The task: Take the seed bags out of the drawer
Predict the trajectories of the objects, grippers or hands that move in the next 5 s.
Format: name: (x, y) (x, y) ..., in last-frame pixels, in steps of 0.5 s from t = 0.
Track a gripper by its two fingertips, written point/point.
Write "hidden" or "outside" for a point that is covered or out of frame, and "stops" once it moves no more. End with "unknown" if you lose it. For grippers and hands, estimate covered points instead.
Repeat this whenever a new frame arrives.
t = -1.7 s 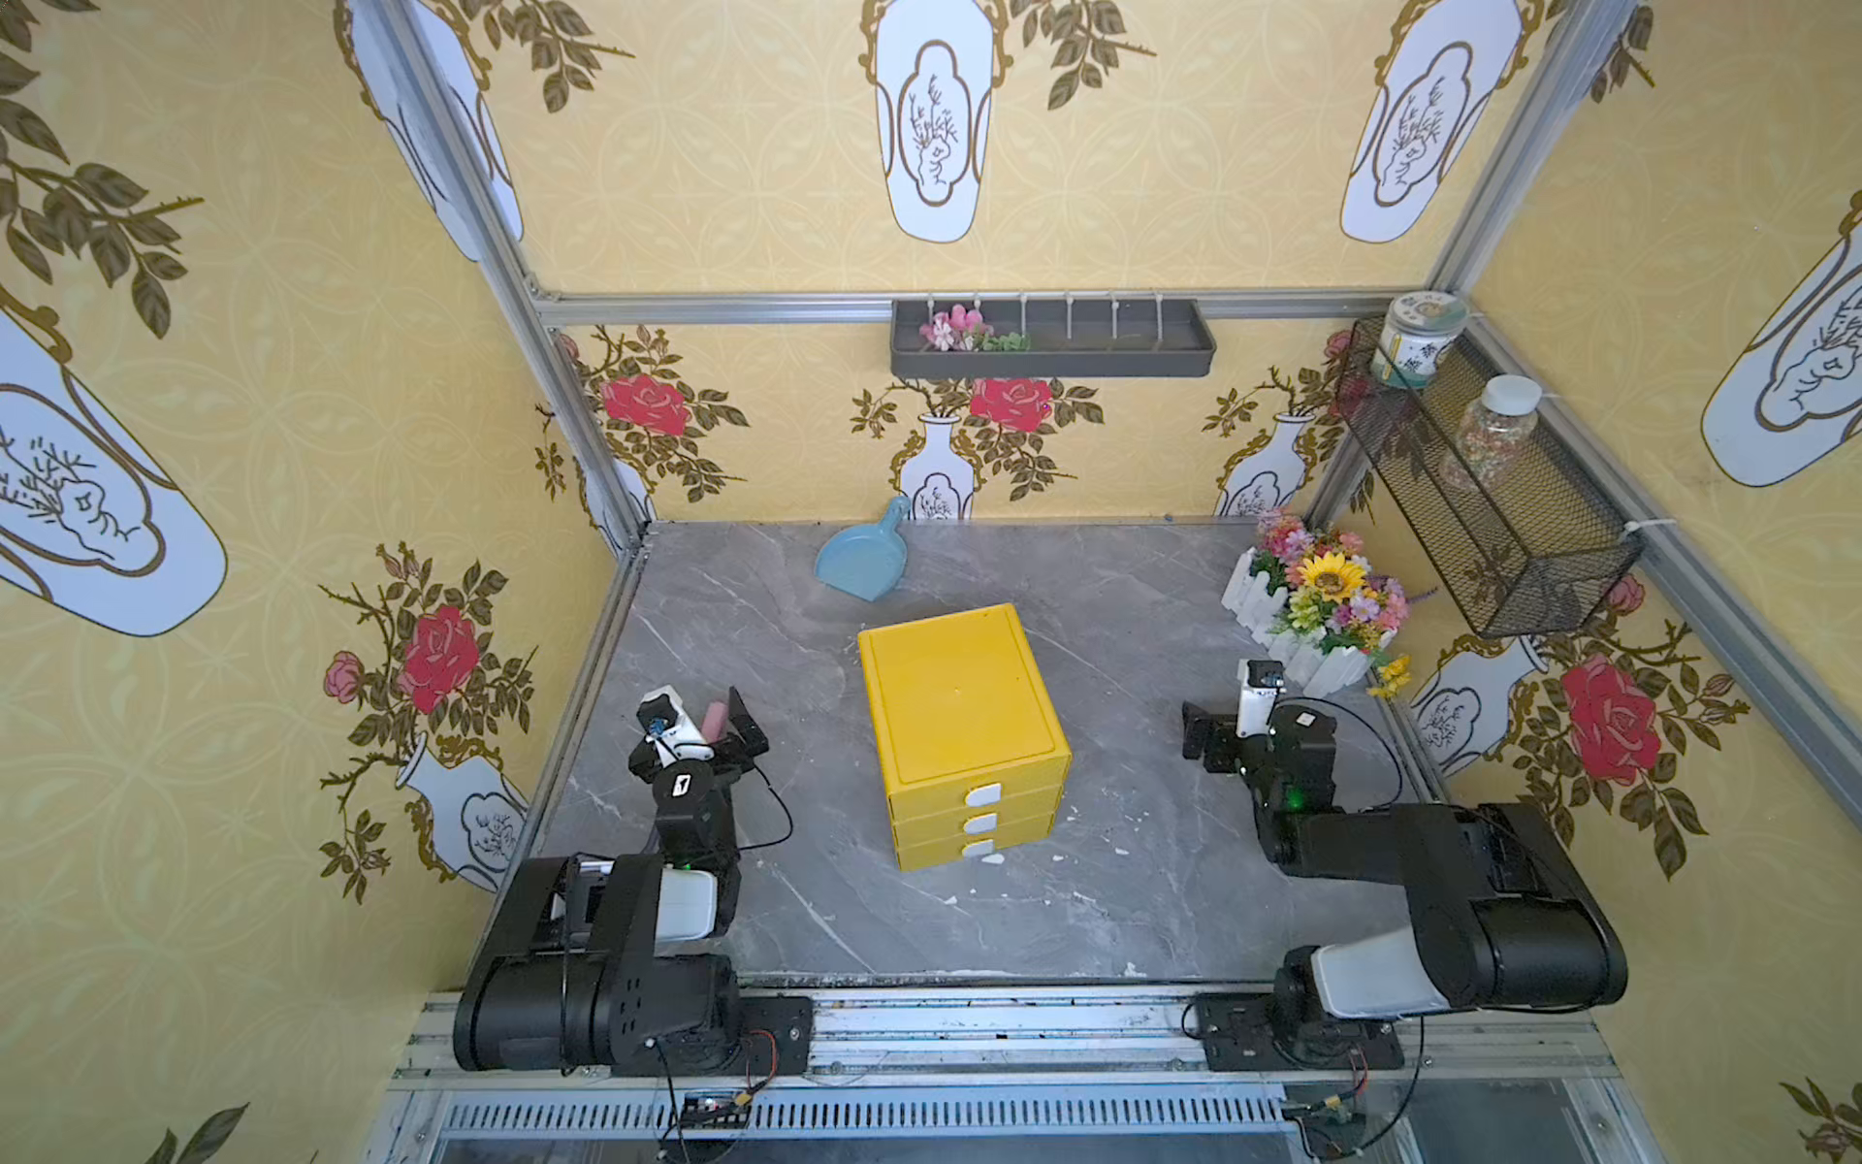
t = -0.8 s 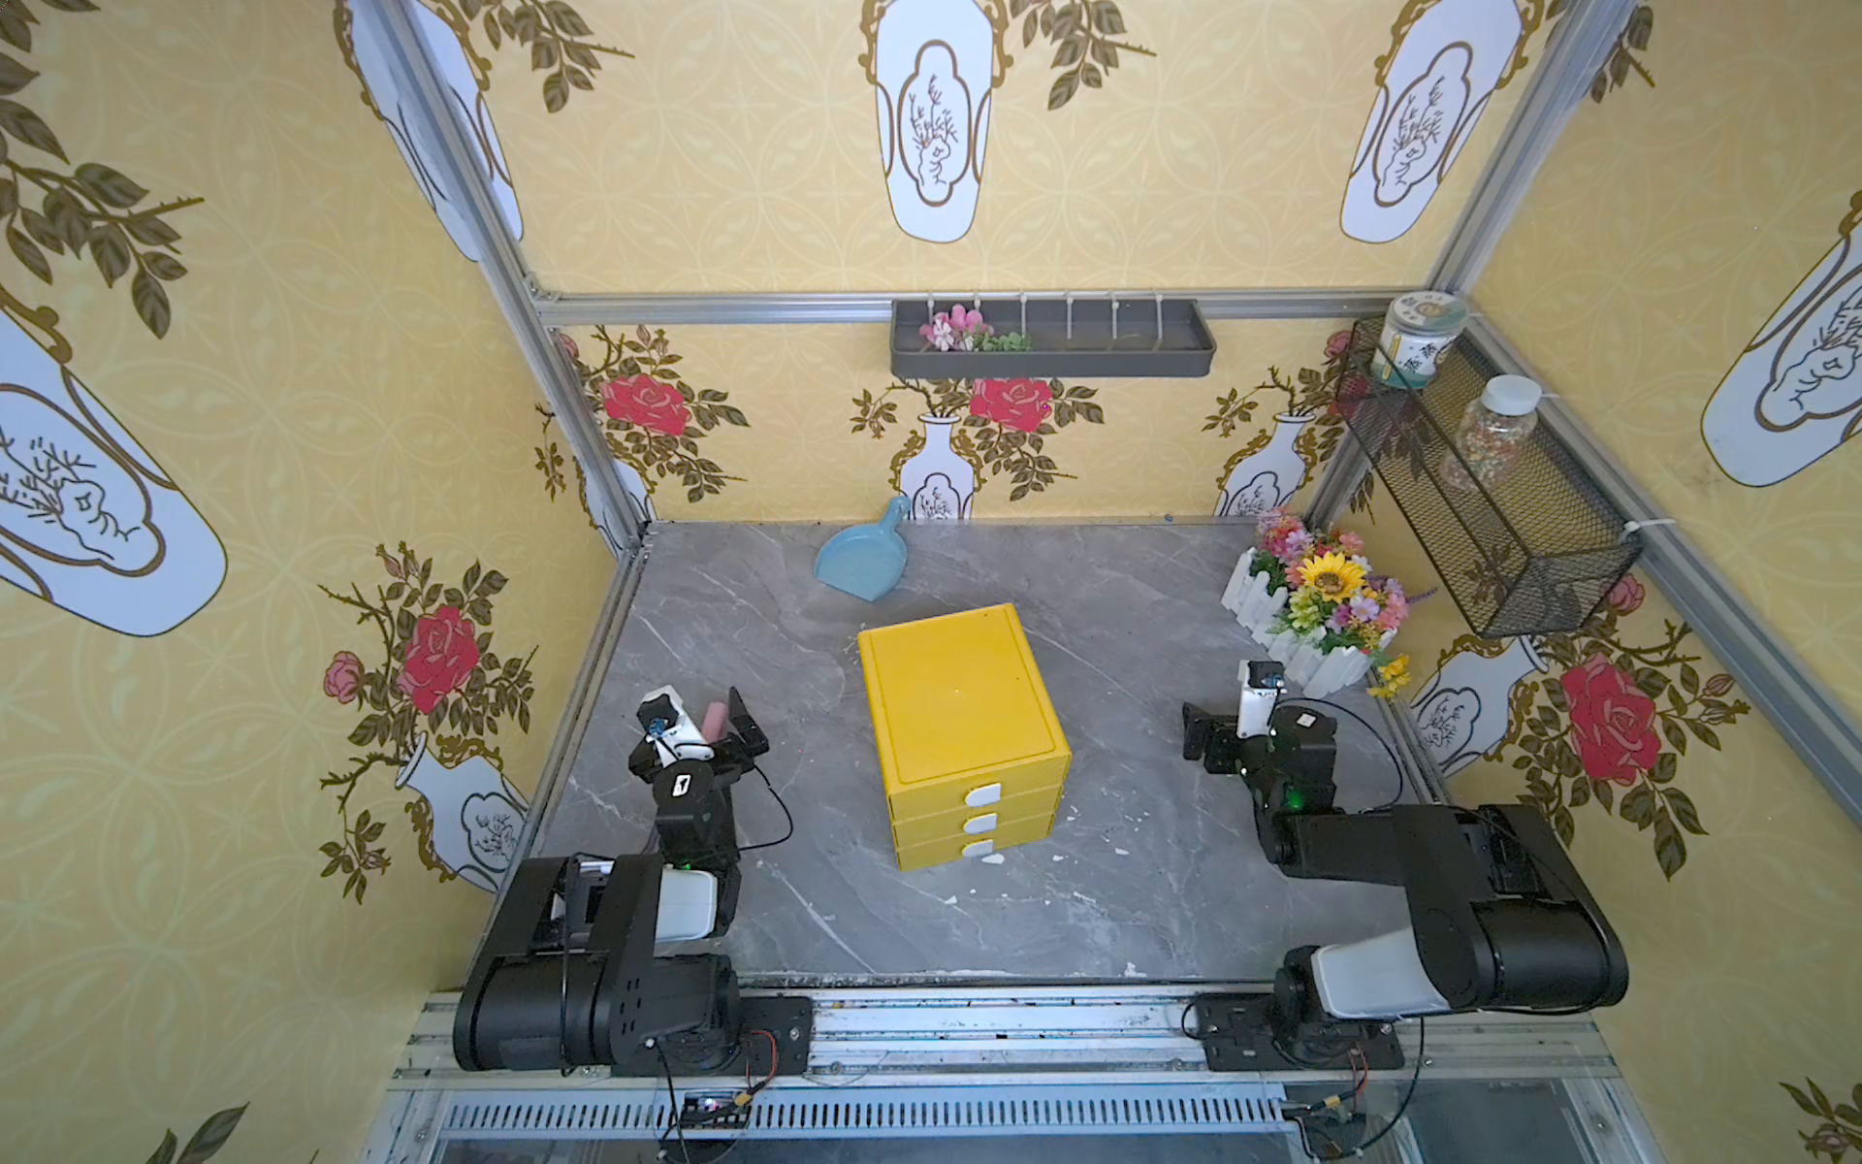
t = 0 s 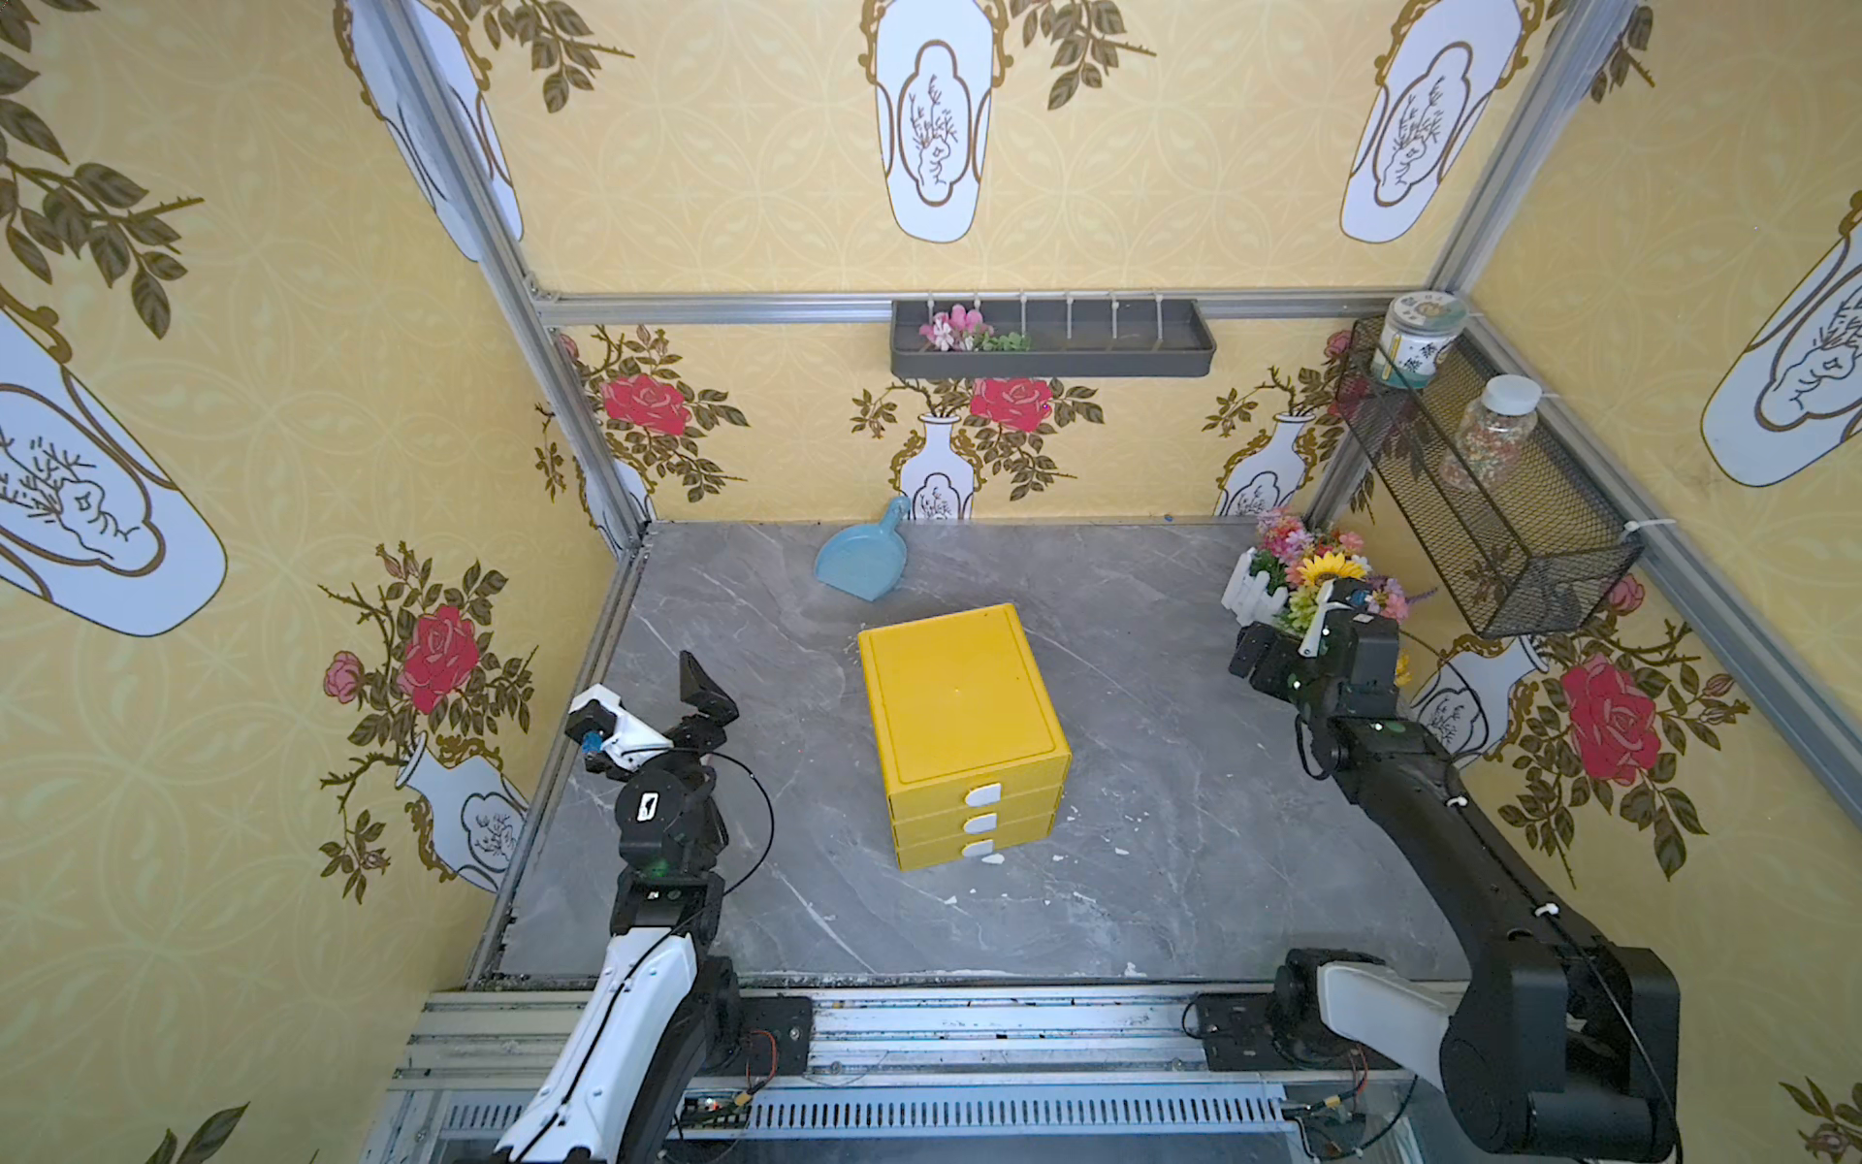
yellow drawer cabinet: (963, 736) (963, 736) (963, 736) (961, 733) (940, 724) (928, 719) stops
yellow drawer with white handle: (963, 716) (963, 716) (963, 716) (961, 714) (940, 705) (928, 698) (928, 698) (928, 698) (928, 698) (925, 695) (916, 687)
robot's left gripper: (616, 695)/(684, 652) (728, 710)/(756, 671) (859, 794)/(866, 782) (894, 811)/(901, 802) (893, 832)/(902, 820) (896, 819)/(905, 808) (858, 833)/(872, 817) (812, 837)/(827, 813) (753, 773)/(764, 738) (768, 728)/(780, 697) (782, 732)/(794, 702)
robot's right gripper: (1241, 633)/(1310, 660) (1179, 692)/(1219, 719) (1081, 747)/(1121, 768) (1035, 709)/(1073, 727) (981, 676)/(1016, 690) (1021, 668)/(1059, 686) (1092, 714)/(1133, 732) (1092, 768)/(1137, 782) (1054, 762)/(1099, 772) (1036, 740)/(1080, 750) (1024, 712)/(1066, 723)

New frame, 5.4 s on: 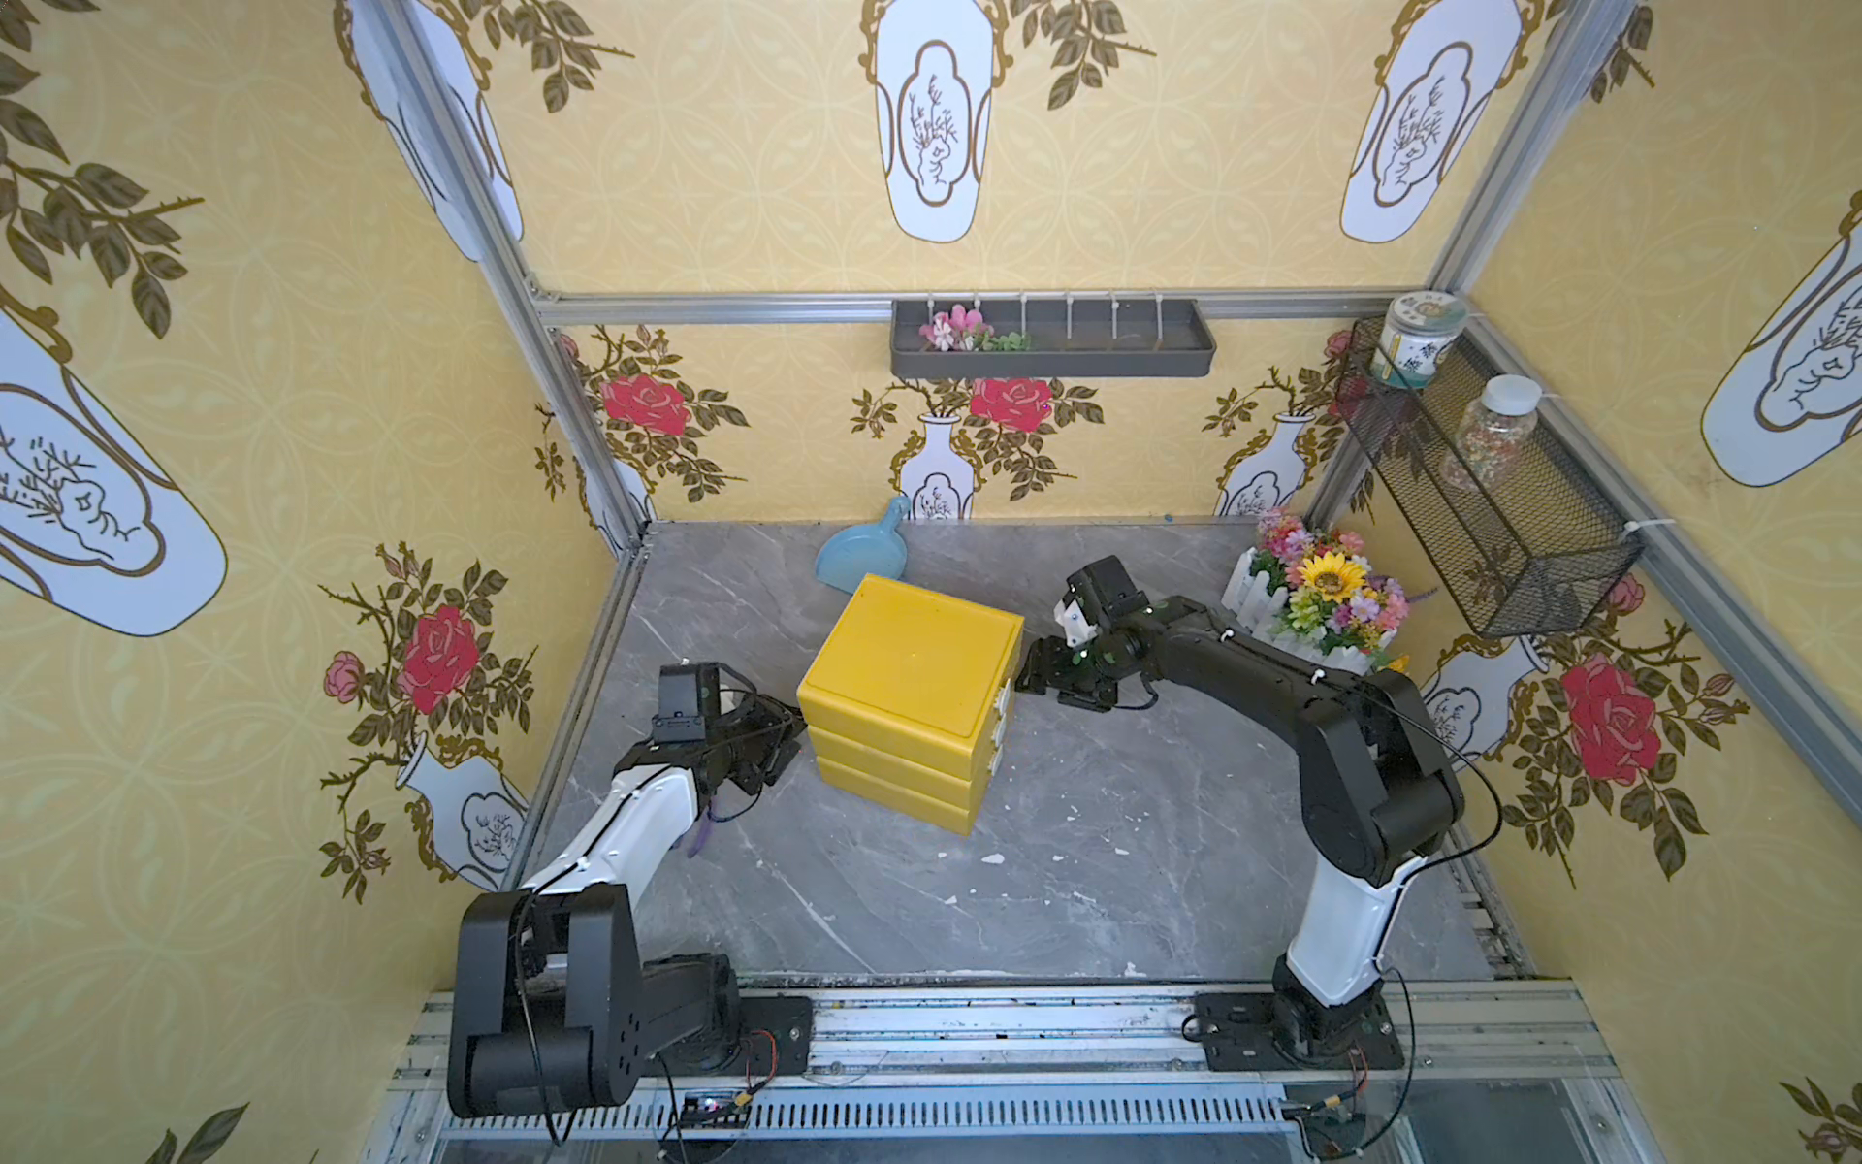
yellow drawer with white handle: (911, 675) (916, 669) (916, 672) (920, 672) (934, 672) (934, 672) (934, 672) (934, 672) (934, 672) (950, 672) (977, 672)
robot's left gripper: (799, 740)/(811, 712) (822, 748)/(835, 720) (824, 737)/(837, 709) (819, 722)/(833, 695) (831, 687)/(847, 659) (774, 640)/(801, 608) (821, 640)/(858, 619) (829, 648)/(866, 631) stops
robot's right gripper: (1017, 686)/(1057, 698) (1014, 666)/(1053, 679) (1003, 655)/(1041, 668) (1077, 666)/(1120, 681) (1100, 664)/(1145, 678) (1098, 643)/(1141, 658) (1041, 650)/(1083, 660) (1026, 654)/(1067, 663) (1023, 659)/(1058, 666) (1029, 656)/(1041, 659) (1062, 651)/(1065, 652)

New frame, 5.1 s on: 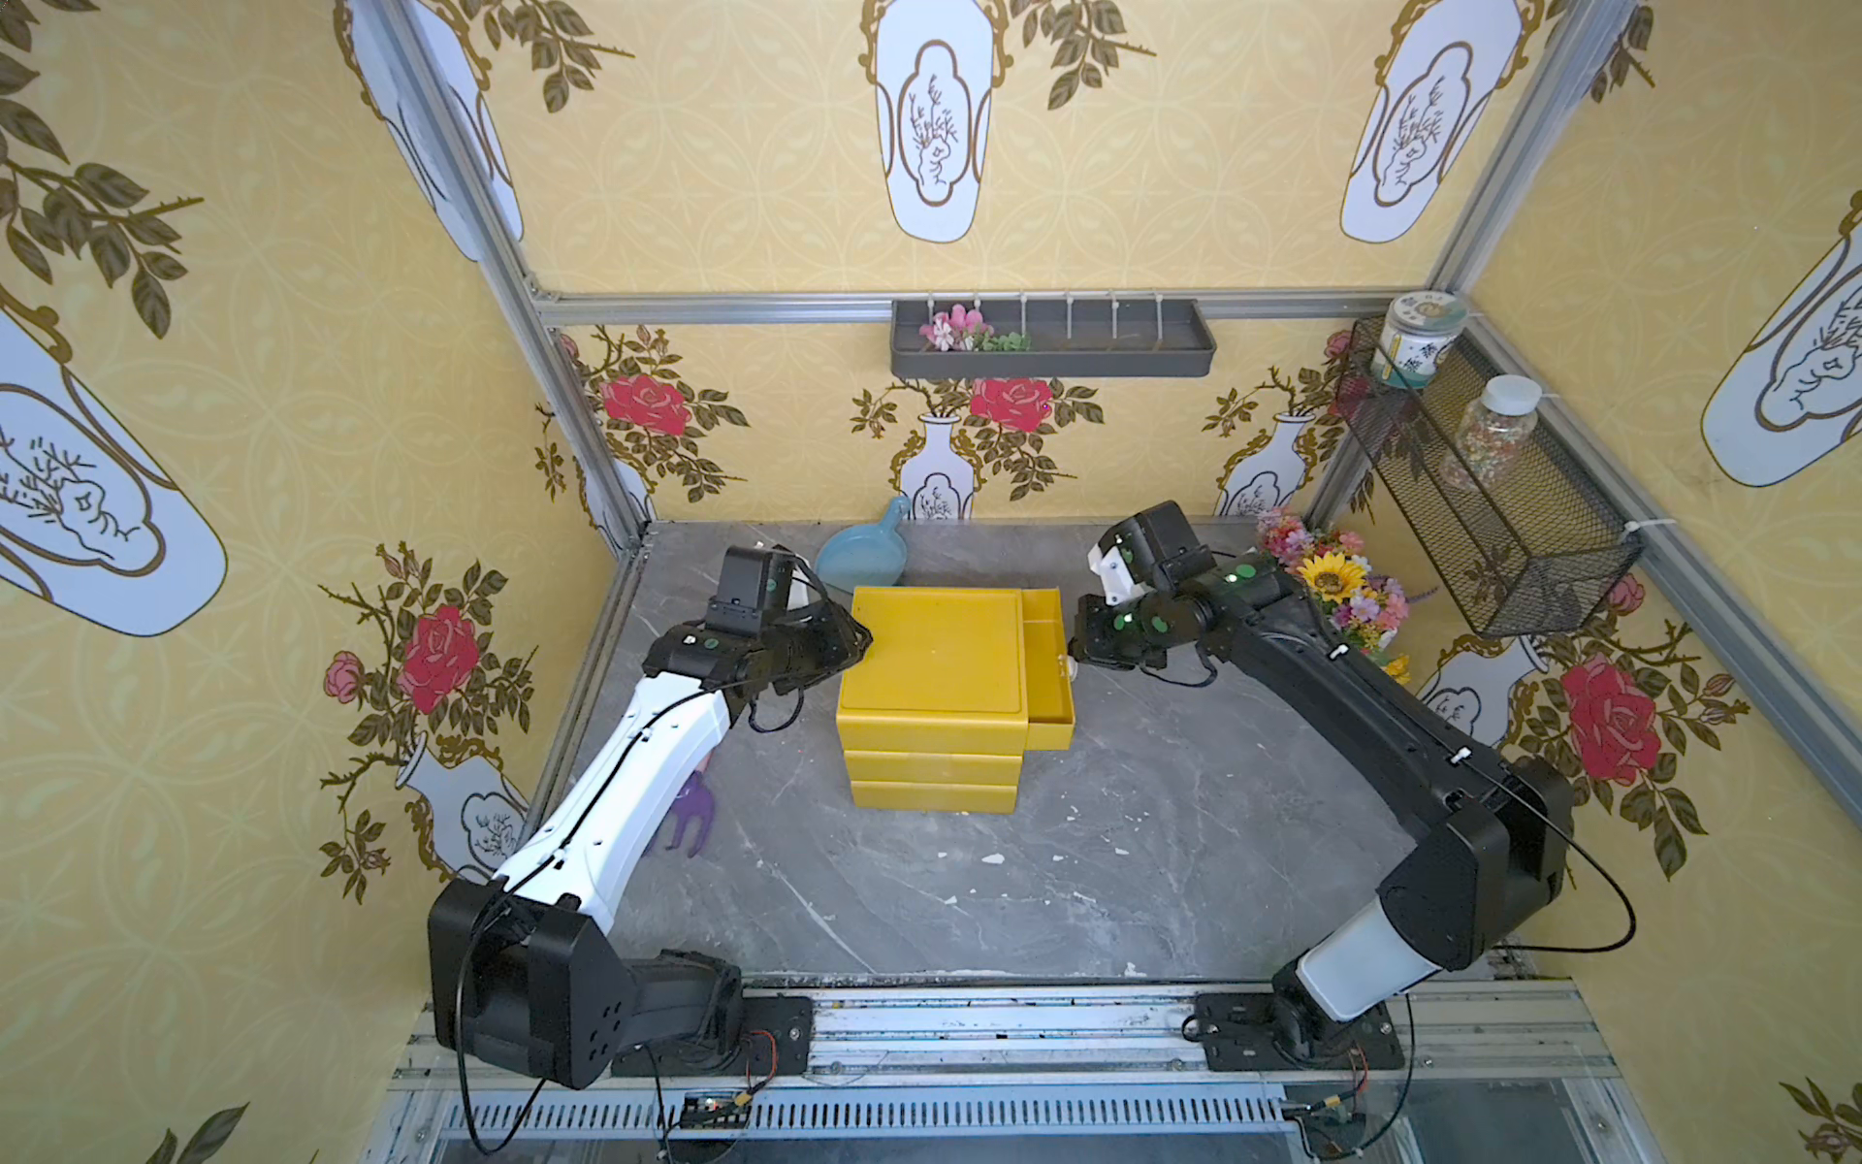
yellow drawer with white handle: (981, 672) (1028, 672) (1042, 672) stops
robot's right gripper: (1071, 649)/(1074, 650) (1122, 645)/(1125, 646) (1133, 648)/(1135, 649) (1132, 651)/(1145, 654) (1137, 629)/(1176, 638) (1078, 629)/(1116, 636) (1041, 651)/(1071, 659) (1045, 657)/(1073, 664) (1037, 661)/(1064, 668) (1028, 661)/(1042, 667) (1049, 644)/(1051, 645)

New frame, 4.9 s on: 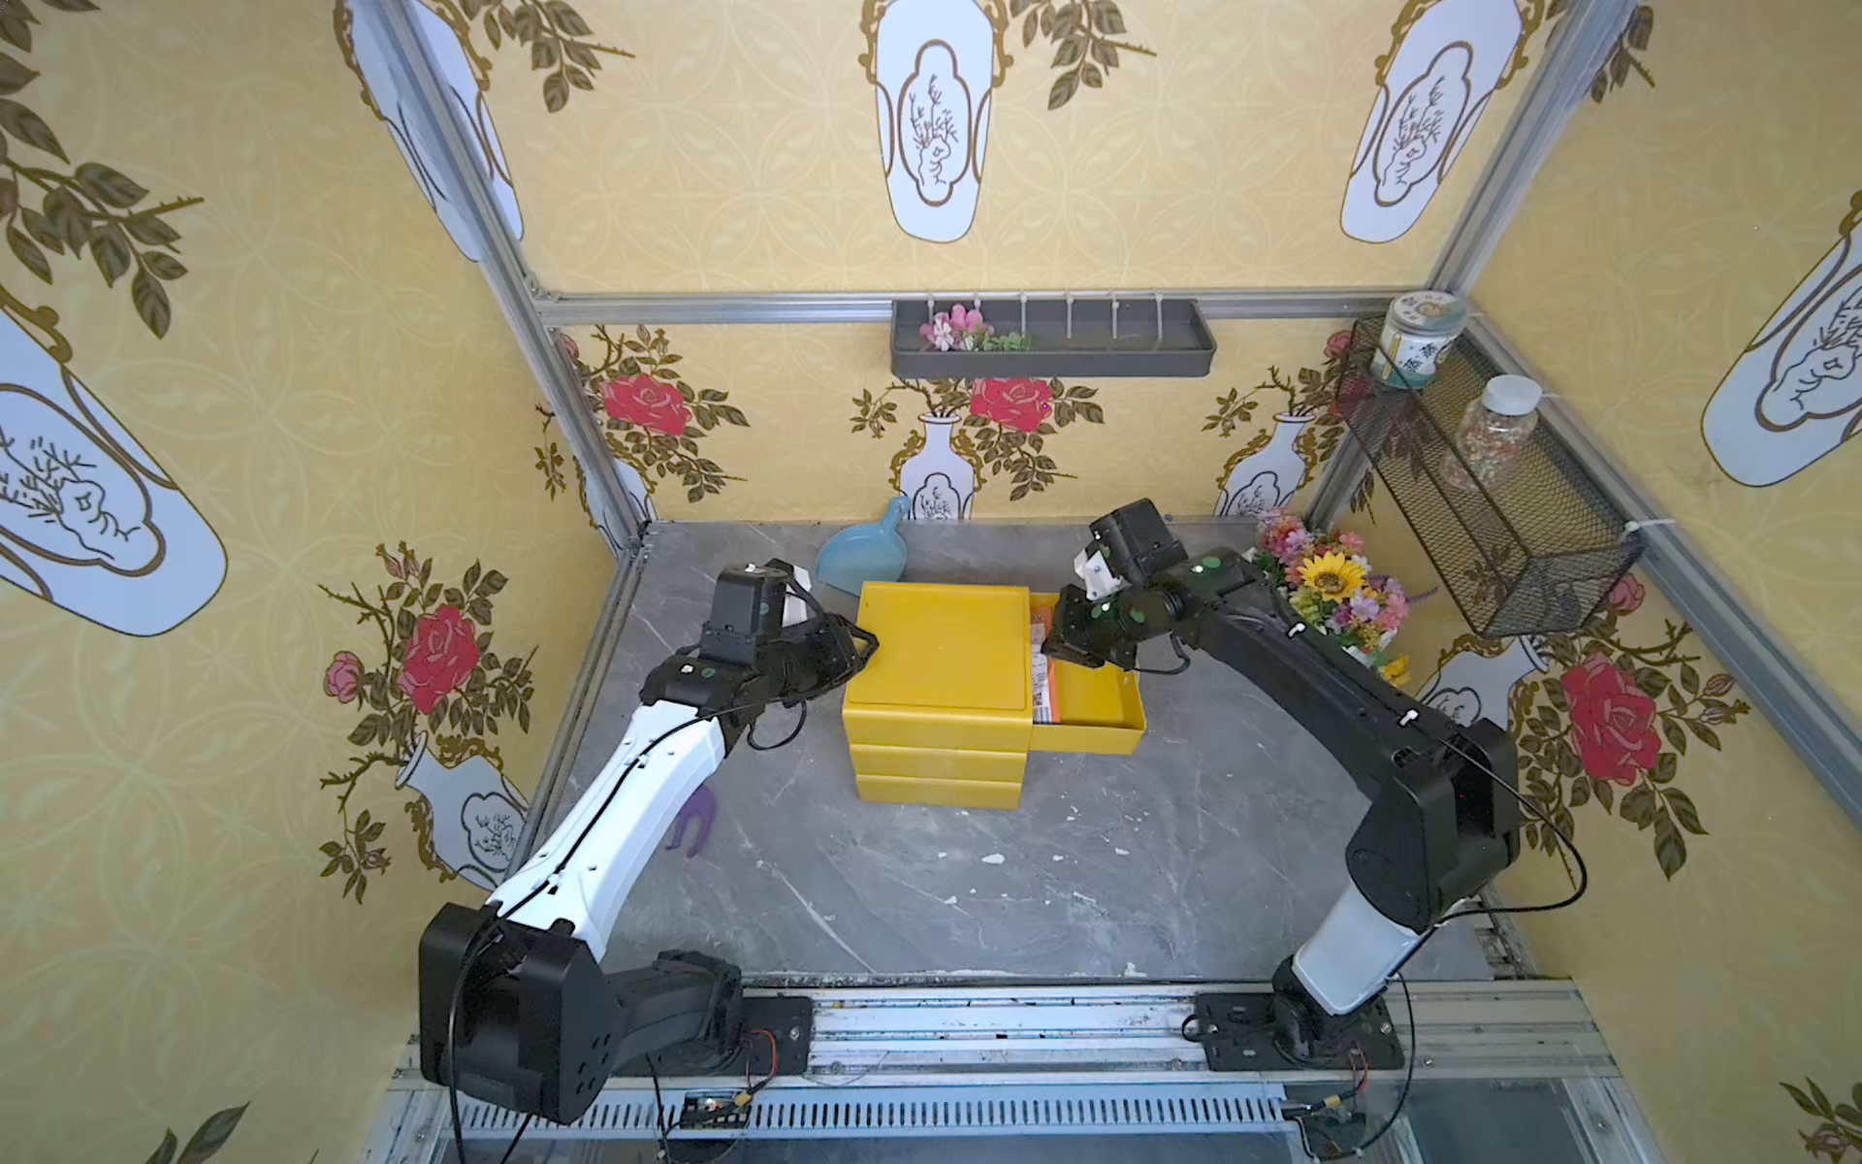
orange and white seed bag: (1021, 663) (1078, 644) (1157, 609) (1212, 617) (1187, 690) (1157, 707) stops
robot's right gripper: (1045, 649)/(1047, 649) (1106, 620)/(1108, 621) (1187, 570)/(1189, 571) (1269, 598)/(1271, 600) (1212, 662)/(1214, 663) (1177, 675)/(1179, 676) (1188, 686)/(1194, 686) (1189, 657)/(1215, 661) (1156, 572)/(1190, 580) (1075, 600)/(1105, 609) (1042, 645)/(1065, 652)

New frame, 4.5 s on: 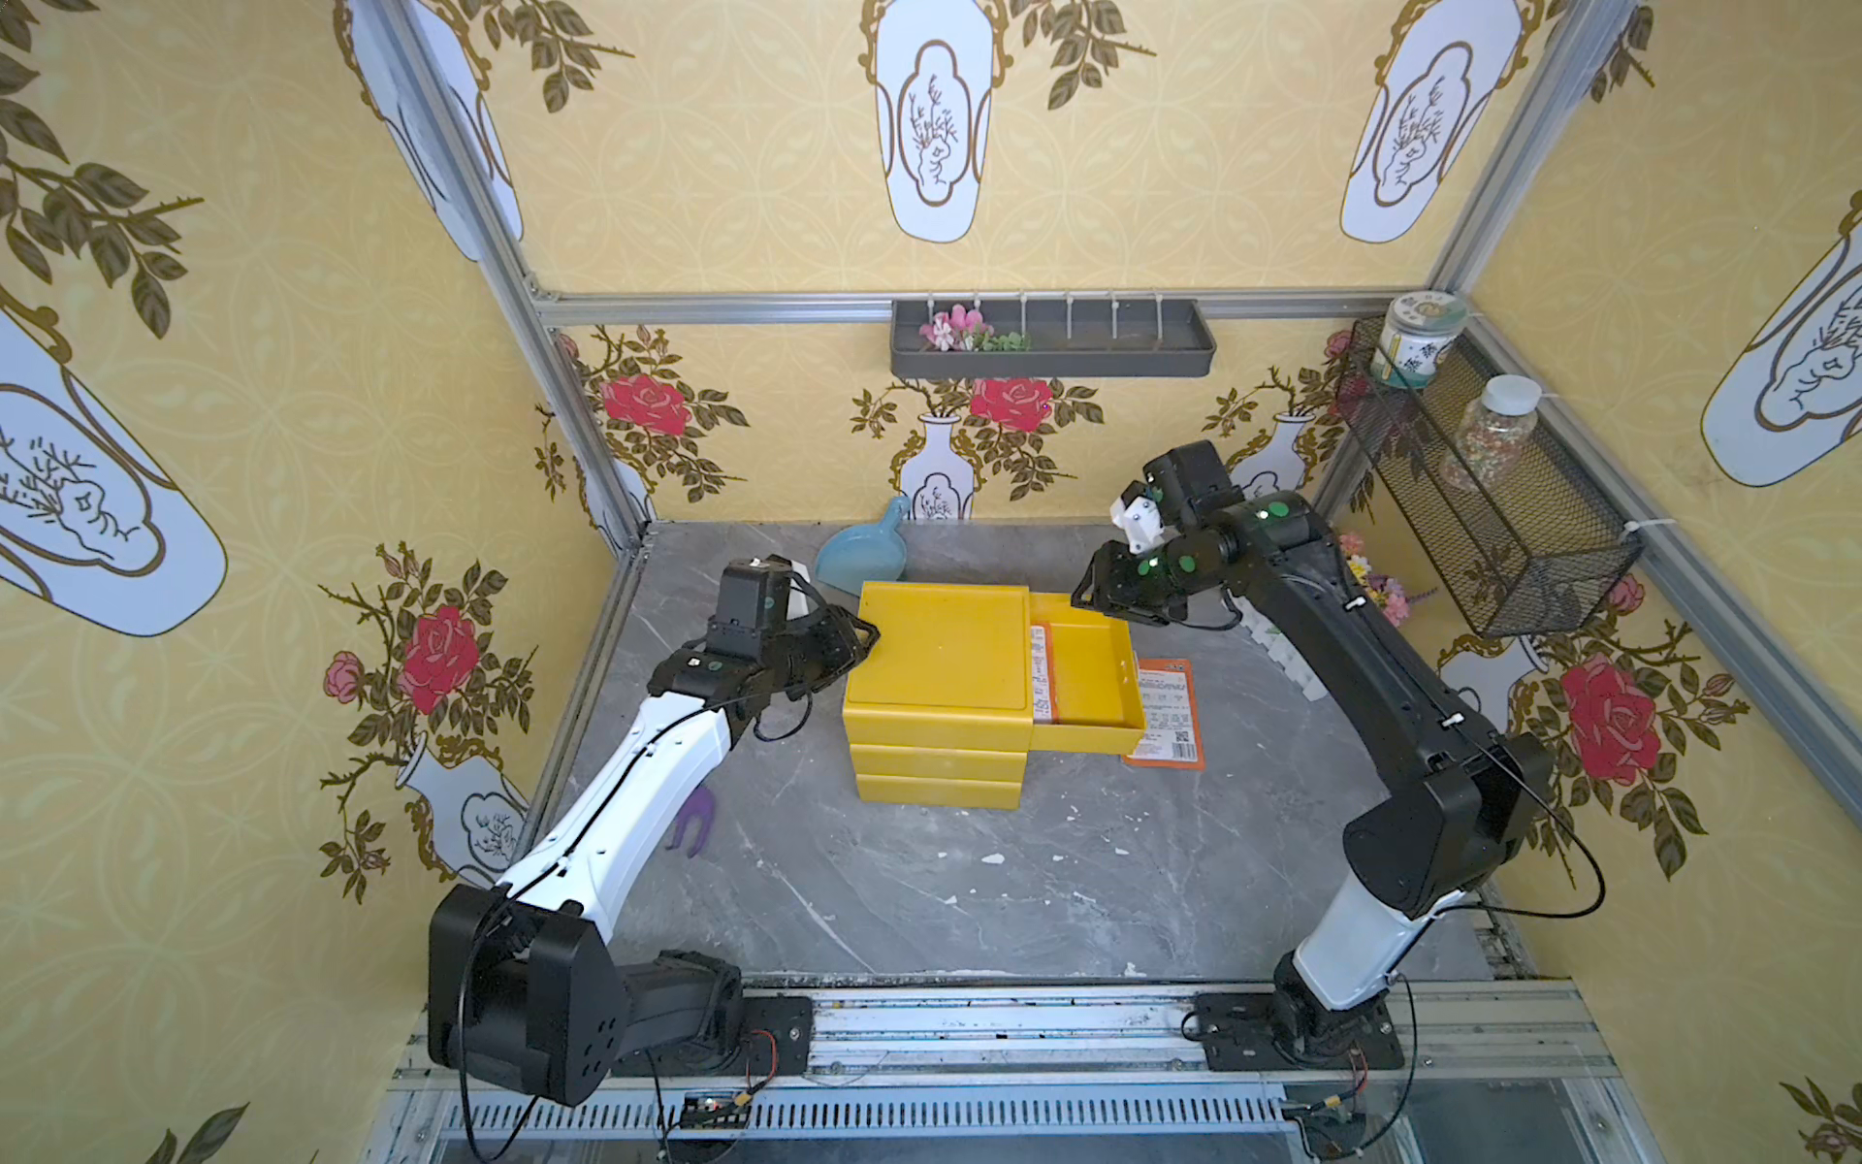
orange and white seed bag: (1015, 672) (1015, 672) (1015, 672) (1013, 671) (1013, 666) (1039, 656) (1093, 644) (1151, 630) (1208, 617) (1219, 631) (1199, 665)
robot's right gripper: (1075, 600)/(1105, 609) (1042, 645)/(1065, 652) (1039, 662)/(1061, 668) (1032, 664)/(1045, 668) (1040, 656)/(1043, 657) (1062, 630)/(1064, 631) (1119, 600)/(1121, 601) (1201, 554)/(1204, 555) (1276, 553)/(1279, 554) (1244, 620)/(1246, 622) (1198, 653)/(1201, 654)

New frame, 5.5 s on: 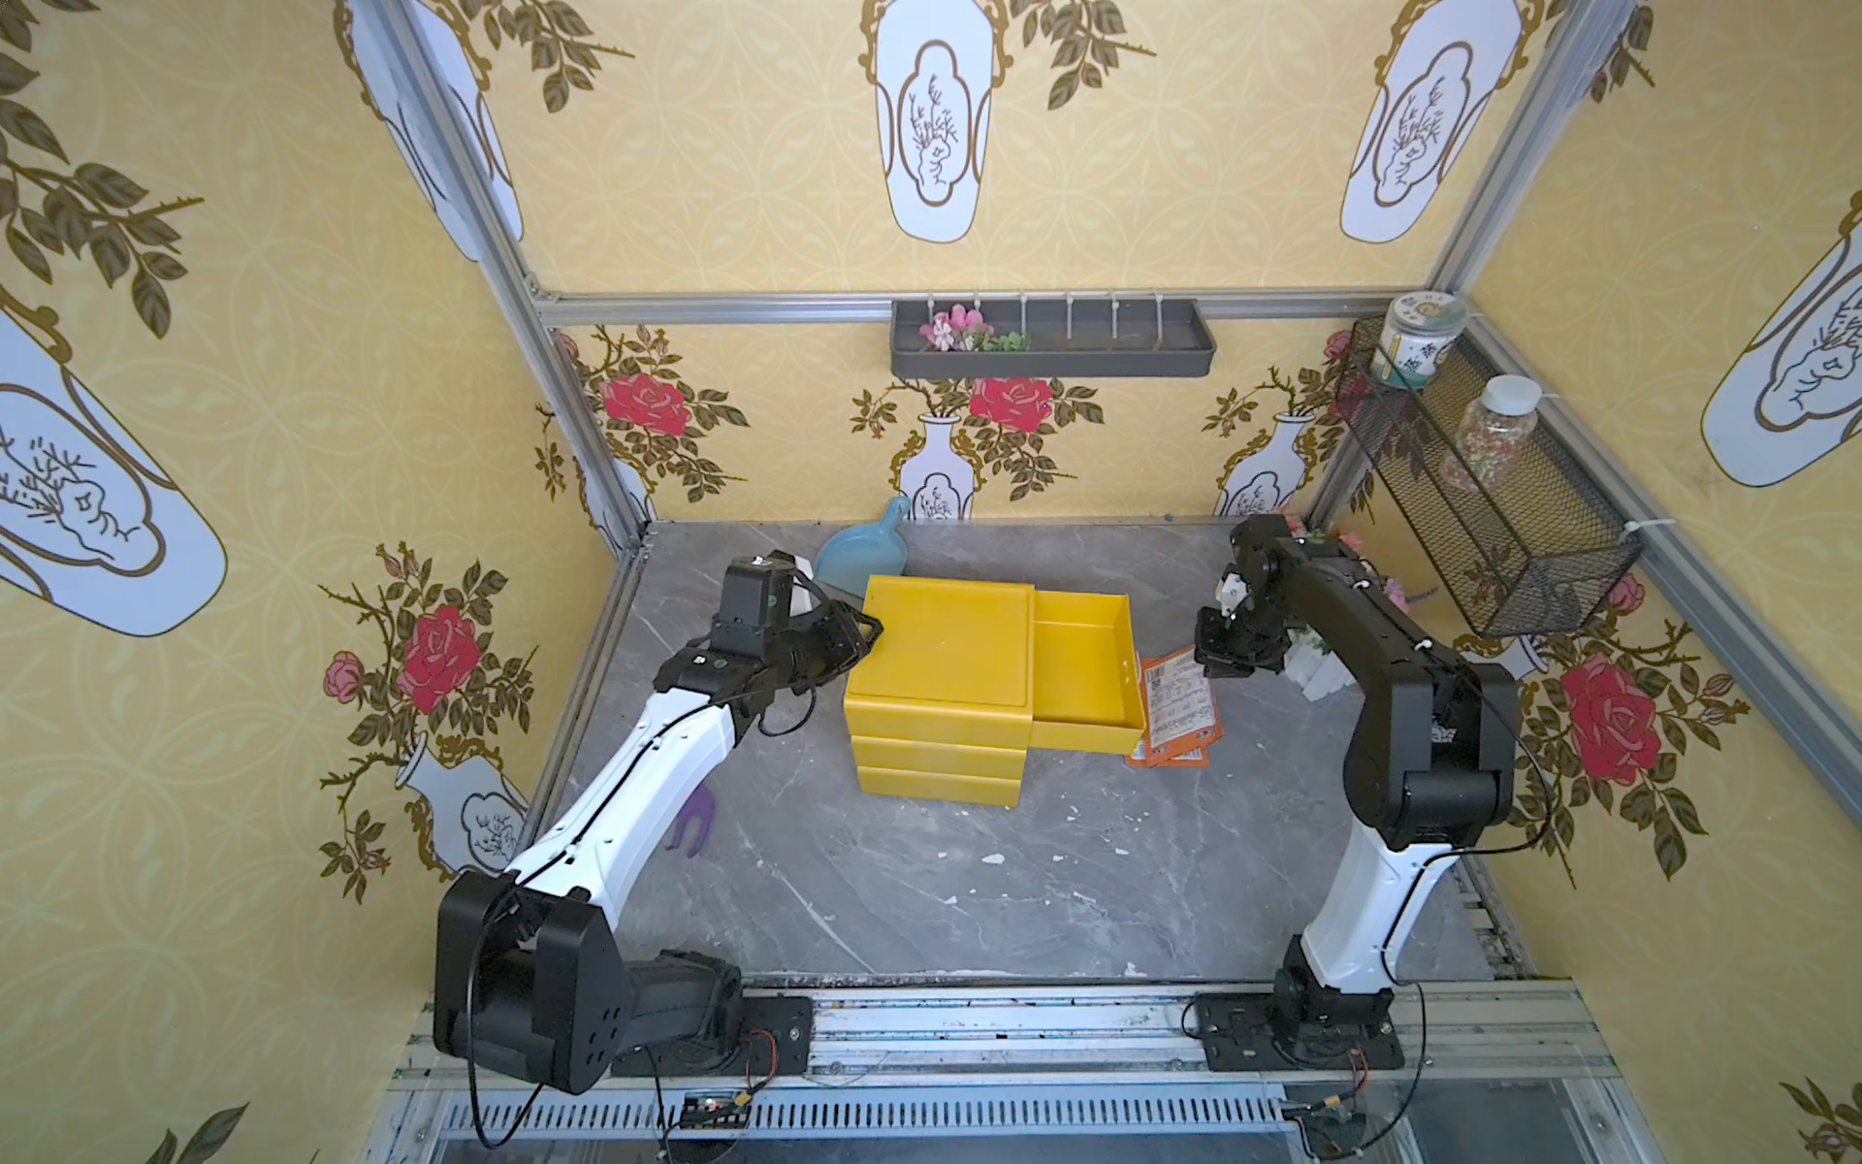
yellow drawer with white handle: (1050, 669) (1050, 669) (1050, 669) (1049, 669) (1033, 669) (989, 667) (953, 666) (937, 662) stops
robot's right gripper: (1207, 673)/(1210, 674) (1205, 671)/(1237, 675) (1191, 645)/(1235, 655) (1156, 652)/(1203, 662) (1130, 665)/(1177, 674) (1091, 673)/(1137, 682) (1042, 668)/(1086, 679) (1028, 675)/(1072, 685) (1017, 662)/(1058, 672) (1026, 682)/(1060, 692) (1019, 679)/(1049, 690)

